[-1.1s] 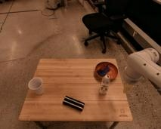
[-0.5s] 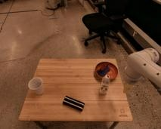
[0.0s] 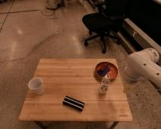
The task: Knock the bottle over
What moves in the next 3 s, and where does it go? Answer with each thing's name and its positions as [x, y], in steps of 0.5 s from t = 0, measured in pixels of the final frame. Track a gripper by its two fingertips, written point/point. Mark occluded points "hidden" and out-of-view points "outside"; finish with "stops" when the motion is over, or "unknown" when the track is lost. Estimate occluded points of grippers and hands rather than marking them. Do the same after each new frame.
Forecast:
small clear bottle with white cap: [105, 85] [105, 85] [105, 85] [105, 85] [105, 85] [102, 84] [100, 83]
robot's right gripper: [123, 91]/[120, 76] [123, 91]/[120, 76] [123, 91]/[119, 76] [119, 94]/[116, 79] [114, 94]/[110, 80] [107, 95]/[103, 81] [101, 92]/[97, 78]

